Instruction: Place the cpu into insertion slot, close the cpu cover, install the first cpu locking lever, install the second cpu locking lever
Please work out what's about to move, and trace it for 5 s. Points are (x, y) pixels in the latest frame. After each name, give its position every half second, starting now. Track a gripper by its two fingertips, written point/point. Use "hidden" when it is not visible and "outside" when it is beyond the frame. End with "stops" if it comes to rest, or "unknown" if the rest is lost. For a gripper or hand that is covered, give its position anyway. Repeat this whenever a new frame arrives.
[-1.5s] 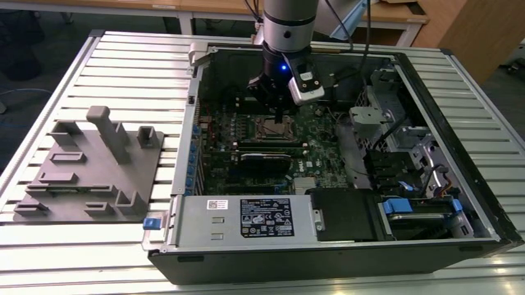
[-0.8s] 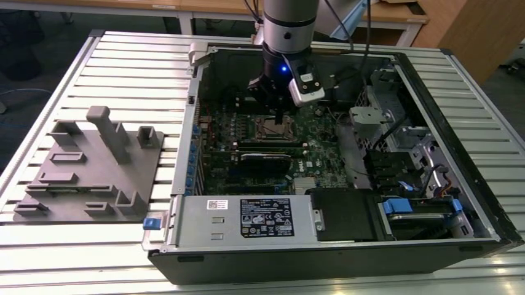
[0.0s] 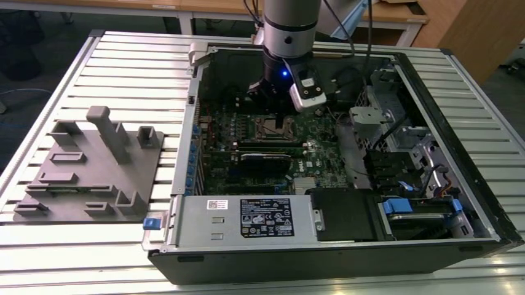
gripper: (279, 126)/(279, 126) (279, 127)/(279, 127) (278, 129)/(277, 129) (275, 130)/(275, 130) (274, 131)/(273, 131) (271, 132)/(271, 132) (270, 133)/(269, 133) (269, 134)/(268, 134) (269, 135)/(268, 135) stops

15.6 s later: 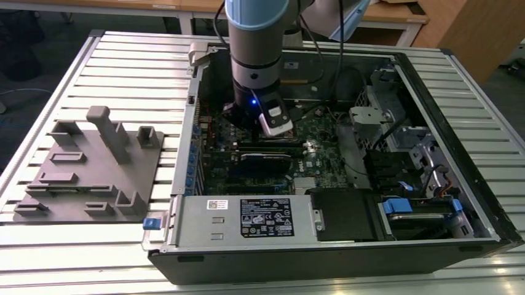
gripper: (255, 139)/(255, 139) (255, 140)/(255, 140) (255, 139)/(255, 139) (256, 134)/(255, 134) (256, 130)/(256, 130) (256, 127)/(256, 127) (256, 124)/(256, 124) (258, 124)/(257, 124) (262, 124)/(262, 124) (267, 124)/(266, 124) (269, 124)/(269, 124)

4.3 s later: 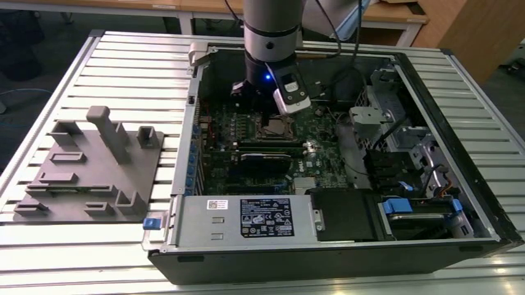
gripper: (265, 124)/(264, 124) (269, 124)/(269, 124) (270, 125)/(269, 125) (270, 128)/(269, 128) (269, 131)/(269, 131) (266, 133)/(265, 133) (264, 136)/(264, 136) (262, 137)/(262, 137) (260, 140)/(259, 140) stops

